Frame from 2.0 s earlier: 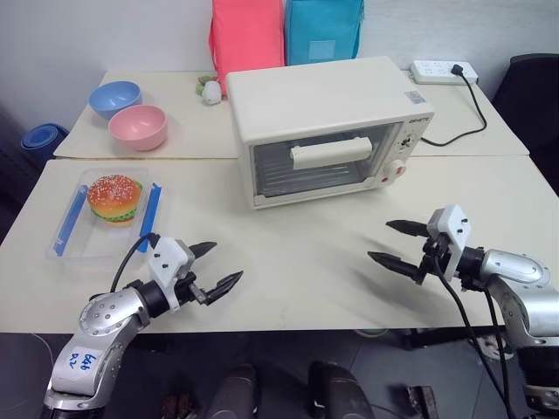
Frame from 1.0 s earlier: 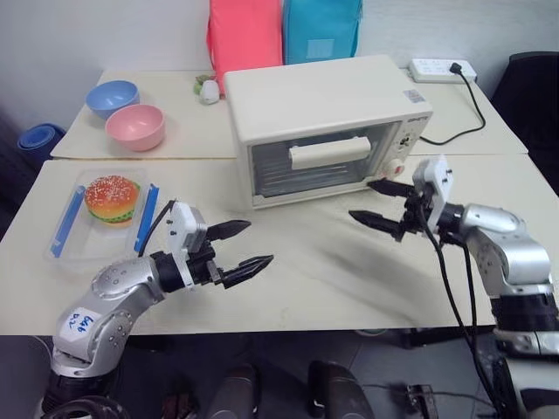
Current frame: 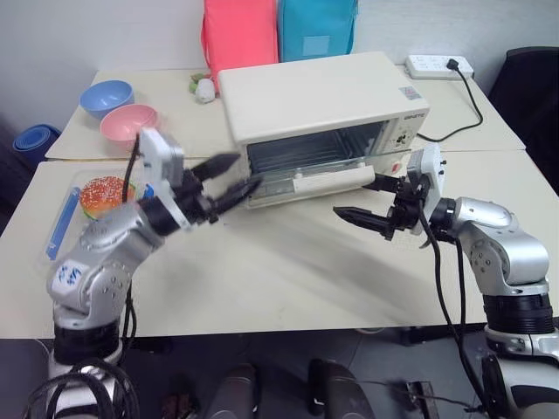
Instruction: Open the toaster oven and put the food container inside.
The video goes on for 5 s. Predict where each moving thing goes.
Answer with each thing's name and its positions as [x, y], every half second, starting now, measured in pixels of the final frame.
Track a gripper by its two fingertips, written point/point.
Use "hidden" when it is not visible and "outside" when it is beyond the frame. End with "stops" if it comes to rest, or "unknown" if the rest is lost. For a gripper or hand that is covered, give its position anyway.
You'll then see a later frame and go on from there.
toaster oven glass door: [323, 177] [321, 179] [319, 197] [316, 214] [314, 229] stops
clear food container with burger: [99, 220] [93, 223] [93, 223] [93, 223] [93, 223] [95, 221] [97, 220] [98, 220] [103, 221] [166, 239] [251, 233]
left gripper: [240, 155]/[263, 178] [261, 139]/[265, 142] [259, 171]/[262, 176] [256, 203]/[260, 210] [225, 219]/[238, 230] [156, 235]/[158, 243] [87, 251]/[79, 255] [100, 240]/[91, 239] [77, 269]/[73, 271] [120, 255]/[118, 259] [198, 230]/[196, 235]
right gripper: [355, 181]/[333, 208] [354, 184]/[330, 211] [362, 186]/[343, 220] [370, 189]/[356, 229] [364, 189]/[357, 236] [346, 191]/[344, 236] [329, 193]/[330, 237] [335, 196]/[332, 239] [337, 196]/[335, 239] [348, 198]/[347, 239] [385, 205]/[376, 244]

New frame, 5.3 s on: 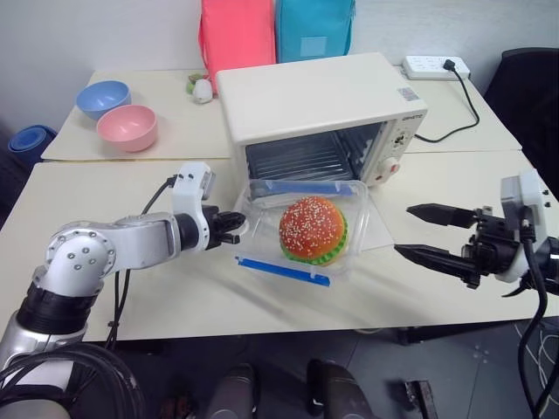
clear food container with burger: [302, 229] [314, 229] [324, 232] [329, 234] [316, 225] [304, 216] [304, 205] [303, 183] [299, 176] [296, 168] [293, 162]
left gripper: [245, 216]/[244, 220] [253, 225]/[252, 229] [258, 241]/[258, 245] [267, 259]/[267, 262] [284, 261]/[284, 265] [290, 249]/[290, 253] [268, 239]/[268, 242] [236, 226]/[236, 230] [221, 215]/[226, 231] [207, 204]/[217, 233] [197, 197]/[208, 238]
right gripper: [406, 209]/[394, 246] [409, 226]/[399, 253] [403, 243]/[397, 261] [389, 271]/[387, 278] [371, 253]/[371, 256] [369, 254]/[369, 257] [340, 253]/[340, 256] [298, 221]/[298, 223] [327, 229]/[327, 232] [356, 238]/[356, 240] [389, 263]/[389, 265]

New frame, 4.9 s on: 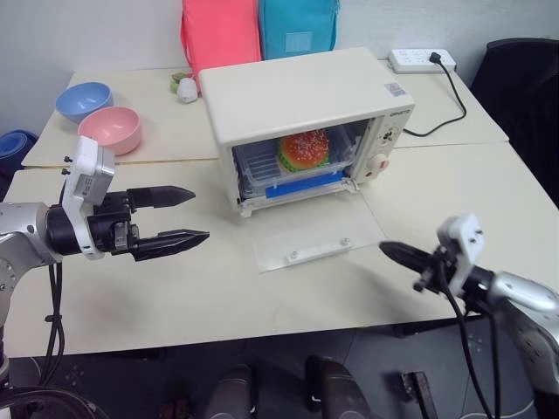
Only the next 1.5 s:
toaster oven glass door: [314, 229] [314, 229] [312, 211] [303, 172]
left gripper: [196, 195]/[210, 234] [198, 189]/[209, 231] [199, 184]/[212, 226] [181, 186]/[193, 226]
right gripper: [379, 244]/[379, 247] [376, 251]/[375, 254] [369, 208]/[369, 211] [445, 181]/[437, 197]

